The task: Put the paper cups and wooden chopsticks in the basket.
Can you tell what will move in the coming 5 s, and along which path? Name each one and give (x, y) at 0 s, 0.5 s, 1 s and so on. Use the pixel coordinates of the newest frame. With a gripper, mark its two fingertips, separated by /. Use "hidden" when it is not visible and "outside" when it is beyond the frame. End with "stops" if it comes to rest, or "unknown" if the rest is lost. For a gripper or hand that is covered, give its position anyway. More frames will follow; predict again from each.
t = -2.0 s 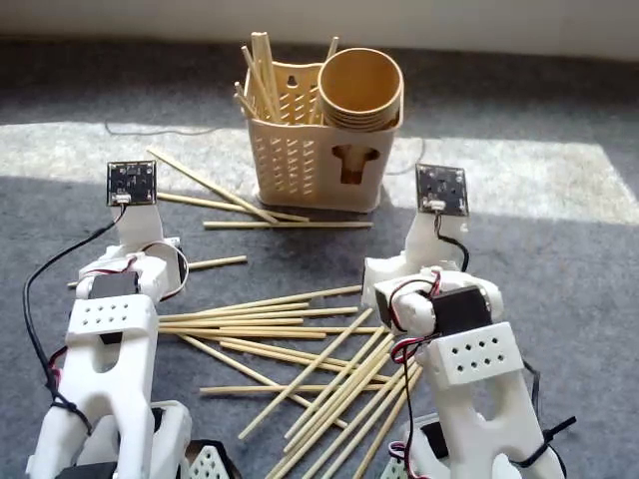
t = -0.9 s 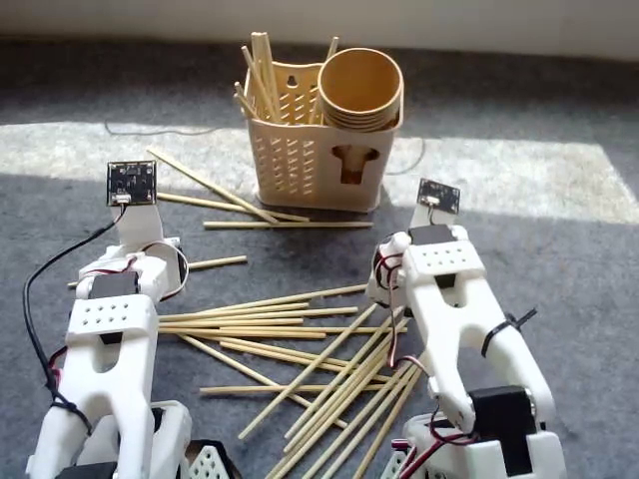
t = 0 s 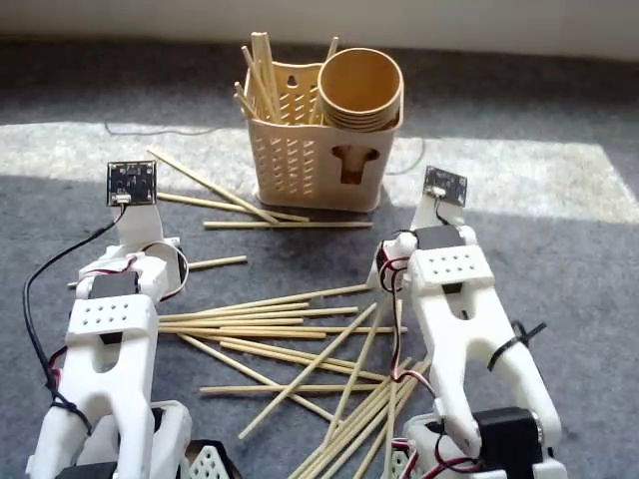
wooden chopstick: (355, 369) (353, 352) (356, 254) (354, 160) (331, 84) (318, 62) (311, 89) (301, 132) (297, 142) stops
wooden chopstick: (392, 389) (345, 387) stops
right gripper: (380, 298)/(389, 300) (376, 286)/(385, 288) (383, 183)/(395, 185) (386, 85)/(401, 87) (378, 10)/(392, 10) (349, 0)/(362, 0) (329, 17)/(346, 15) (313, 46)/(336, 41) (311, 145)/(330, 142) (320, 236)/(333, 233) (328, 280)/(339, 277)

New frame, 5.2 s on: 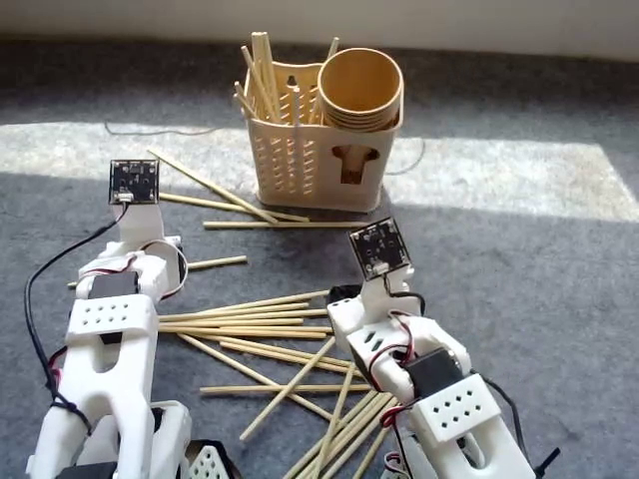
wooden chopstick: (157, 271) (157, 271) (157, 271) (157, 271) (157, 271) (157, 269) (157, 266) (157, 268) (154, 286) (148, 280) hidden
left gripper: (146, 249)/(158, 249) (146, 232)/(160, 243) (176, 239)/(186, 258) (206, 246)/(213, 273) (218, 250)/(223, 275) (215, 248)/(218, 266) (204, 239)/(209, 262) (208, 241)/(214, 266) (214, 262)/(217, 274) (206, 256)/(208, 263) (188, 210)/(192, 215)
right gripper: (330, 290)/(340, 287) (377, 252)/(385, 250) (381, 252)/(389, 250) (385, 252)/(393, 250) stops

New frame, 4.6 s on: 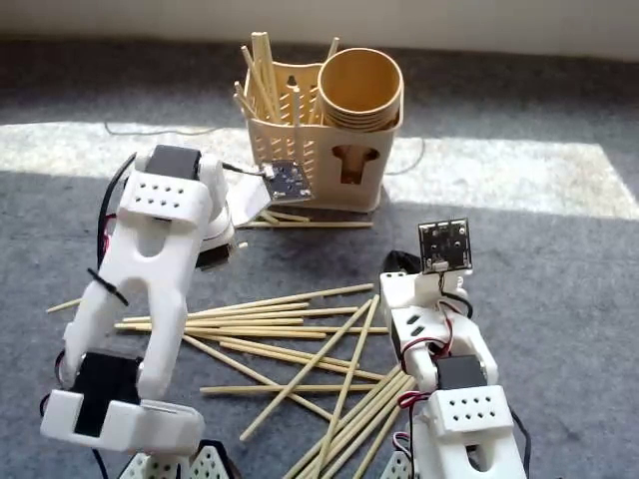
wooden chopstick: (147, 277) hidden (176, 150) (212, 95) (234, 78) (251, 74) (261, 98) (260, 139) stops
left gripper: (204, 253)/(206, 260) (184, 199)/(188, 204) (177, 103)/(185, 106) (186, 16)/(194, 17) (206, 1)/(214, 1) (230, 2)/(238, 2) (239, 18)/(255, 16) (222, 45)/(249, 43) (245, 129)/(268, 140) (286, 220)/(304, 237) (301, 251)/(316, 271)
right gripper: (386, 252)/(394, 250) (386, 257)/(394, 255) (386, 256)/(394, 254) (386, 255)/(394, 253) (386, 255)/(394, 253) (386, 255)/(394, 253) (386, 255)/(394, 253) (387, 255)/(395, 253) (411, 243)/(419, 241) (426, 240)/(434, 238) (429, 239)/(437, 238)

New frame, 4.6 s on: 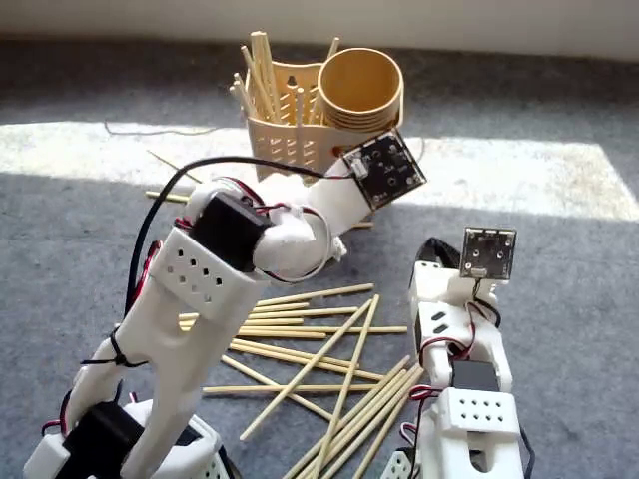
wooden chopstick: (283, 300) (283, 300) (283, 300) (282, 302) (276, 308) (261, 295) hidden hidden (260, 155) (263, 94) (259, 60)
wooden chopstick: (266, 316) (266, 316) (266, 316) (266, 320) (266, 333) stops
left gripper: (295, 237)/(312, 255) (303, 255)/(317, 275) (311, 272)/(322, 295) (318, 286)/(325, 309) (315, 285)/(320, 293) (301, 265)/(305, 271) (275, 227)/(280, 232) (265, 191)/(271, 195) (272, 122)/(279, 125) (260, 45)/(271, 47) (236, 1)/(248, 1)

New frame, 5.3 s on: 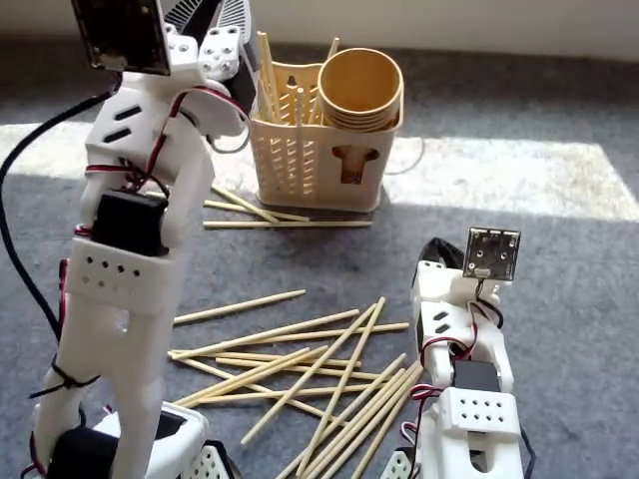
wooden chopstick: (300, 144) (300, 144) (300, 144) (300, 144) (300, 144) (300, 144) (306, 144) (313, 144) stops
wooden chopstick: (252, 45) (251, 41) (251, 38) (253, 38) (266, 55) (271, 67) (269, 97) (263, 130) stops
left gripper: (226, 0)/(238, 0) (226, 0)/(238, 0) (227, 0)/(239, 0) (232, 0)/(244, 0) (254, 0)/(264, 0) (262, 31)/(274, 31) (254, 47)/(272, 47) (237, 63)/(263, 65) (236, 121)/(259, 131) (246, 186)/(264, 203) (262, 253)/(278, 273)

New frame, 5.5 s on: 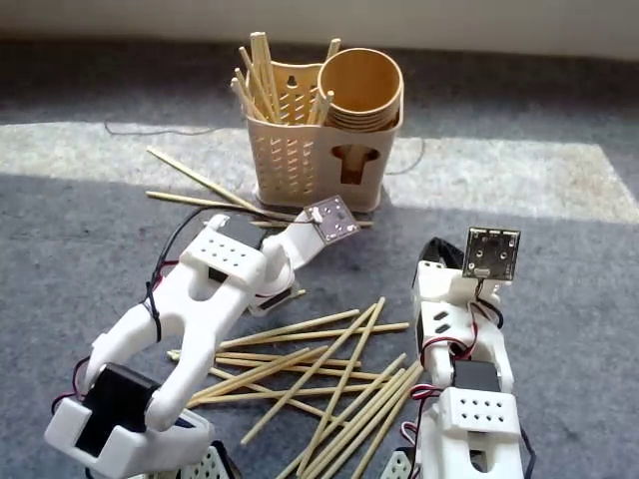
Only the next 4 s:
wooden chopstick: (214, 311) hidden hidden hidden hidden hidden (245, 160) hidden hidden
left gripper: (260, 289)/(272, 311) (257, 286)/(267, 303) (255, 283)/(262, 294) (251, 269)/(256, 276) (246, 212)/(251, 217) (253, 147)/(260, 151) (265, 90)/(274, 93) (261, 53)/(271, 54) (258, 15)/(269, 16)

